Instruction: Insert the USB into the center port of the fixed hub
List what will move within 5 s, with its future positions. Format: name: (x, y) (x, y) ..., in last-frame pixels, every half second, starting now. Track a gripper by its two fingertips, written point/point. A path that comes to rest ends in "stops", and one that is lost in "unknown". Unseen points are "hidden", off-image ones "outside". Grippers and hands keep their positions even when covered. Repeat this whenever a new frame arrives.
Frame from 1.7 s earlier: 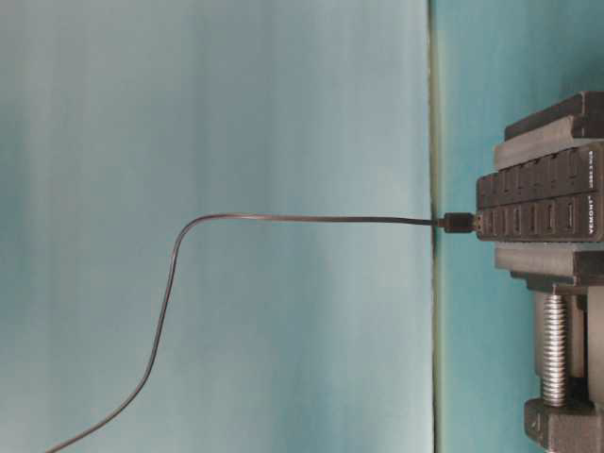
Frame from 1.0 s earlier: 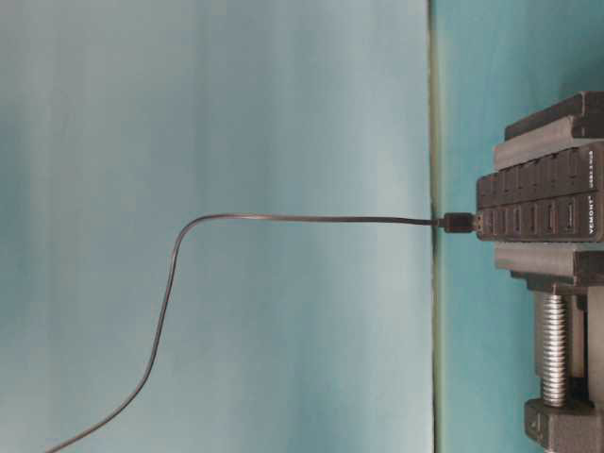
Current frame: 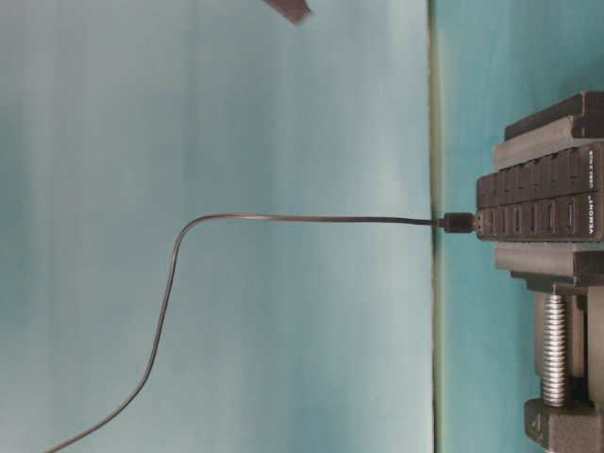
black USB plug with cable: (461, 223) (461, 223) (461, 223) (461, 223) (461, 223) (461, 223) (461, 223) (461, 223) (461, 223) (458, 223) (447, 222)
robot's right gripper: (306, 14)/(306, 14) (347, 81)/(347, 81) (392, 119)/(392, 119) (411, 172)/(411, 172) (426, 191)/(426, 191) (434, 192)/(431, 191) (452, 211)/(415, 202) (452, 234)/(416, 222) (452, 239)/(419, 228) (454, 237)/(440, 232) (449, 236)/(445, 234)

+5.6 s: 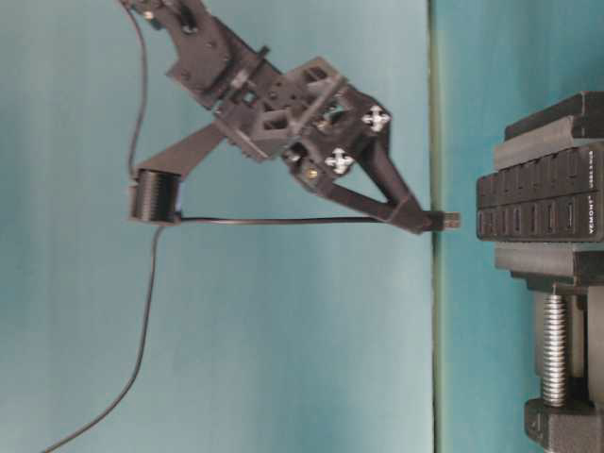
black USB plug with cable: (434, 221) (414, 228) (411, 231) (422, 227) (445, 228) (464, 227) (486, 223) (492, 225) (493, 222) stops
robot's right gripper: (420, 233)/(416, 232) (390, 239)/(388, 237) (390, 242)/(387, 240) (400, 238)/(397, 237) (424, 240)/(420, 239) (444, 240)/(441, 240) (471, 234)/(467, 233) (477, 233)/(473, 233) (490, 217)/(485, 217) (489, 211)/(485, 211) (491, 211)/(487, 211)

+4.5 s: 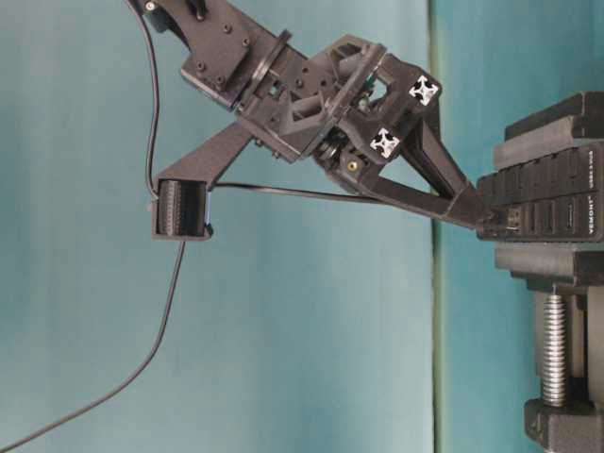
robot's right gripper: (489, 211)/(485, 211) (491, 211)/(487, 211) (495, 220)/(491, 219) (503, 216)/(499, 216) (512, 213)/(508, 213) (513, 213)/(509, 213) (520, 214)/(506, 214) (547, 209)/(494, 209) (539, 213)/(488, 212) (481, 214)/(439, 212) (445, 173)/(409, 178)

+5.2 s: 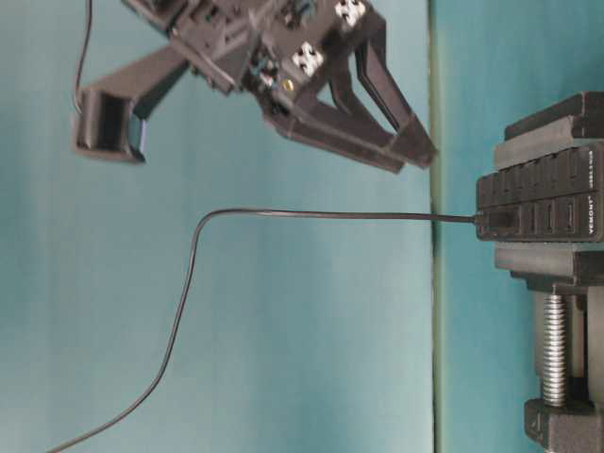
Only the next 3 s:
robot's right gripper: (435, 156)/(399, 165) (405, 125)/(374, 139) (378, 97)/(351, 116) (375, 79)/(349, 101) (381, 74)/(354, 98) stops

